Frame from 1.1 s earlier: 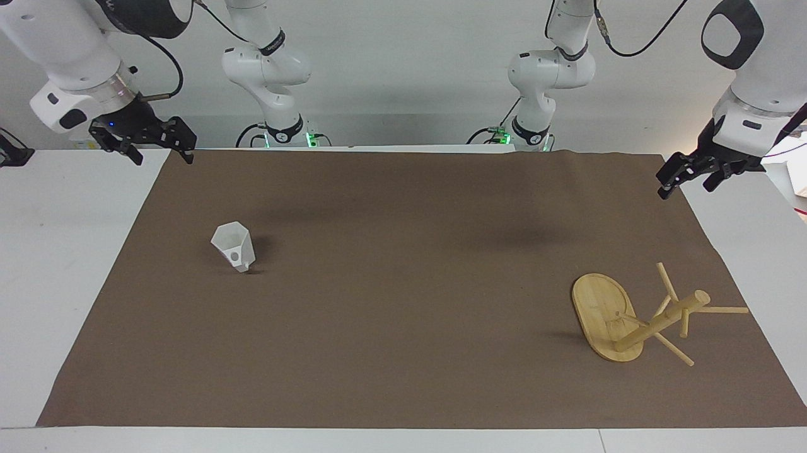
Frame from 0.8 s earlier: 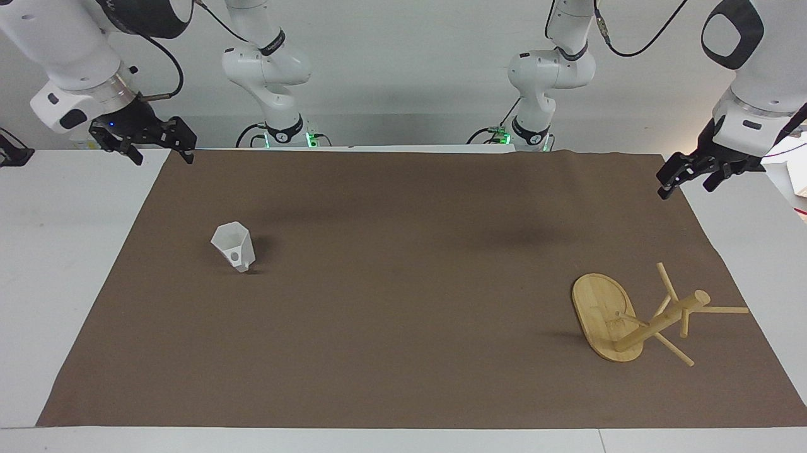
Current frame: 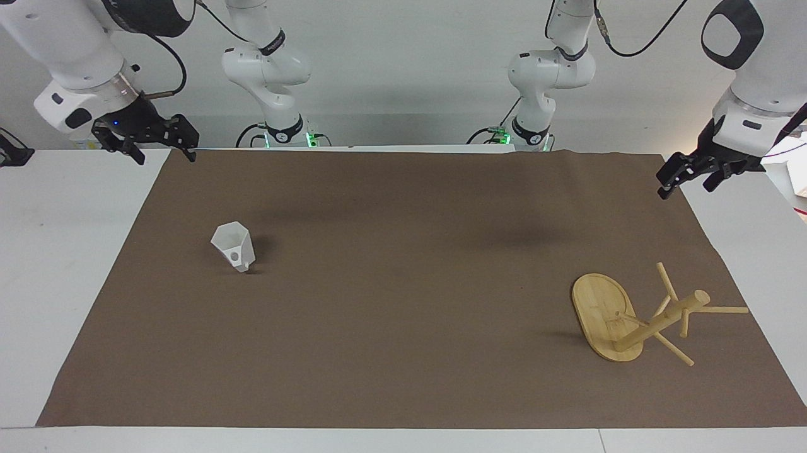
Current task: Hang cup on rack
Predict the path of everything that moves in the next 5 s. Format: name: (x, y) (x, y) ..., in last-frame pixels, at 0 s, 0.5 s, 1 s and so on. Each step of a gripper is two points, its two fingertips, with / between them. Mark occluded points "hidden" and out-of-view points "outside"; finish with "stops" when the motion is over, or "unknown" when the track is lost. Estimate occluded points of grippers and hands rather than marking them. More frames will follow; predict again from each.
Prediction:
white faceted cup: (233, 245) (233, 245) (233, 245) (233, 245) (234, 245) (236, 244) (240, 242) (252, 242) (314, 240) (383, 244) (422, 244)
robot's left gripper: (666, 194)/(709, 186) (666, 194)/(709, 186) (666, 194)/(709, 186) (666, 194)/(709, 186) (666, 194)/(709, 186) (666, 194)/(709, 186) (666, 194)/(709, 186) (666, 194)/(709, 186) (664, 194)/(707, 186) (561, 209)/(601, 201) (444, 222)/(480, 215)
robot's right gripper: (143, 161)/(191, 158) (112, 200)/(152, 172) (138, 258)/(156, 221) (179, 269)/(188, 236) (221, 270)/(226, 240) (242, 266)/(244, 237) (252, 258)/(252, 230) (263, 257)/(263, 234) (324, 258)/(323, 232) (407, 264)/(406, 235) (432, 261)/(433, 234)

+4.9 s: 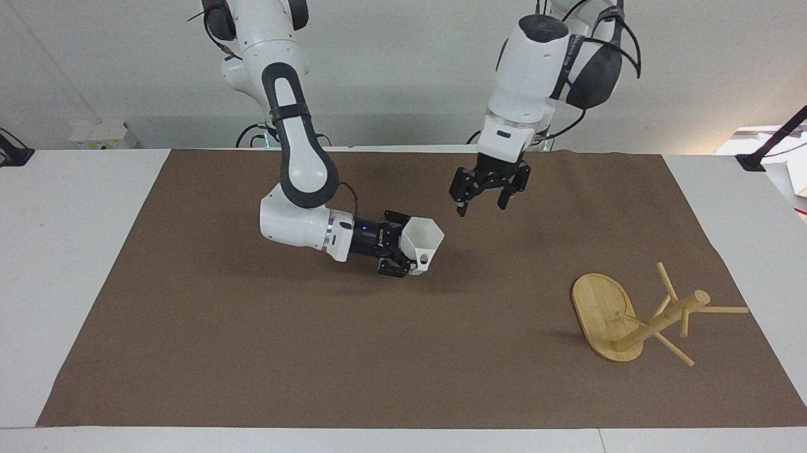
white faceted cup: (420, 244) (427, 244) (428, 244) (435, 251) (478, 285) (535, 313) (577, 307) (599, 305) (606, 310) (619, 327) (620, 330)
robot's left gripper: (461, 218)/(498, 210) (428, 235)/(457, 228) (440, 240)/(443, 239) (449, 246)/(450, 245) (493, 281)/(495, 280) (548, 304)/(548, 303) (584, 294)/(584, 293) (605, 293)/(605, 292) (611, 293)/(611, 292) (618, 299)/(620, 293) (581, 287)/(595, 270)
robot's right gripper: (428, 264)/(429, 236) (434, 261)/(435, 233) (434, 262)/(435, 234) (430, 266)/(432, 232) (406, 270)/(409, 235) (271, 257)/(278, 220) (174, 233)/(202, 199) (137, 177)/(184, 161) (135, 143)/(183, 137) (141, 146)/(189, 141) (142, 147)/(190, 143)

